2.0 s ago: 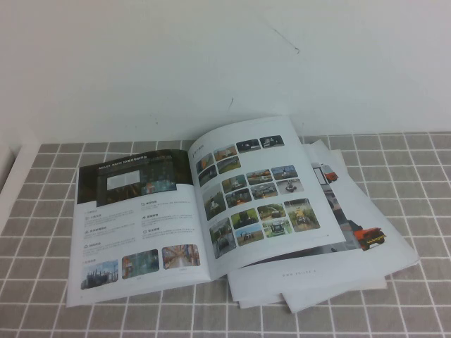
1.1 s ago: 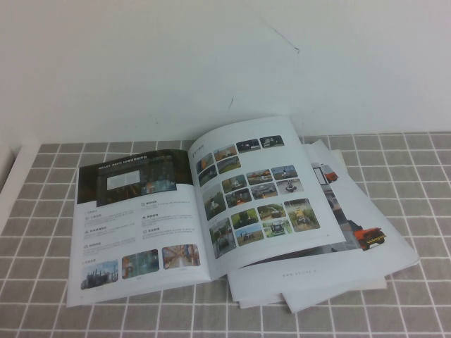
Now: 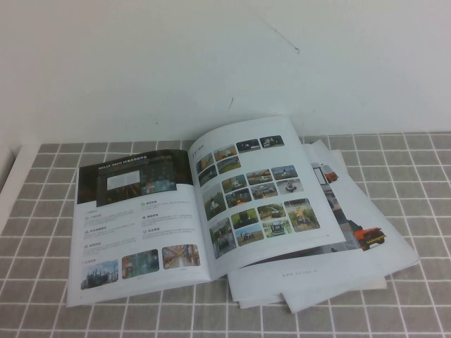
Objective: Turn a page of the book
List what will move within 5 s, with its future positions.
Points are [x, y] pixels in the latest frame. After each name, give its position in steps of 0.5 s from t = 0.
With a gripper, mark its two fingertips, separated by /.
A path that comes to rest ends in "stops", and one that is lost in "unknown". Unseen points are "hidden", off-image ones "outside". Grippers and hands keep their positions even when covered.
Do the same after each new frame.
robot's left gripper: outside outside outside outside outside [65, 229]/[65, 229] [140, 235]/[140, 235] [179, 215]/[179, 215] [172, 241]/[172, 241] stops
robot's right gripper: outside outside outside outside outside outside [416, 195]/[416, 195] [351, 182]/[361, 179] [330, 189]/[341, 186] [315, 193]/[326, 192] [313, 202]/[324, 200]

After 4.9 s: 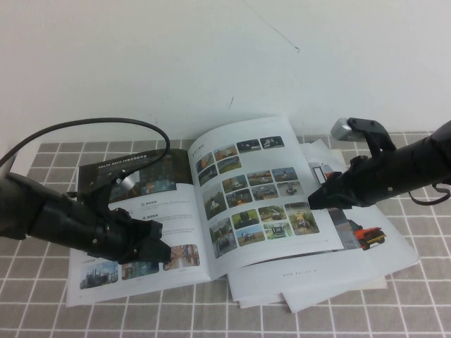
book page with photo grids: [259, 196] [252, 188] [230, 182] [209, 176] [188, 170] [181, 172] [174, 174] [152, 186] [136, 221] stops
robot's left gripper: [170, 243]/[170, 243] [170, 243]/[170, 243] [170, 243]/[170, 243] [171, 243]/[171, 243] [171, 243]/[171, 243] [173, 244]/[173, 244] [163, 184]/[163, 184] [130, 46]/[130, 46] [131, 163]/[131, 163] [135, 231]/[135, 231] [137, 204]/[137, 204]
robot's right gripper: [314, 200]/[324, 199] [301, 192]/[311, 192] [276, 144]/[282, 145] [219, 167]/[225, 165] [191, 170]/[199, 164] [197, 152]/[200, 150] [212, 199]/[213, 199] [180, 242]/[180, 242] [189, 269]/[189, 268] [190, 258]/[190, 258] [260, 94]/[260, 94]

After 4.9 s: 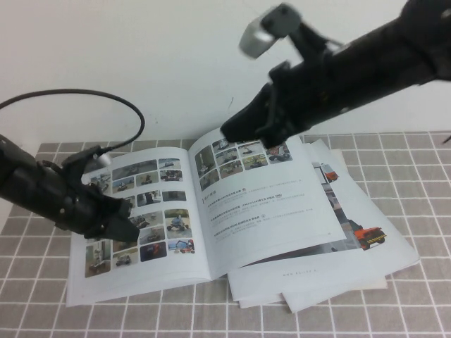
robot's left gripper: [138, 224]/[138, 224] [90, 102]/[90, 102] [19, 208]/[19, 208] [0, 250]/[0, 250] outside [15, 278]/[15, 278] outside stops
robot's right gripper: [229, 129]/[229, 129] outside outside outside outside outside outside outside outside outside outside

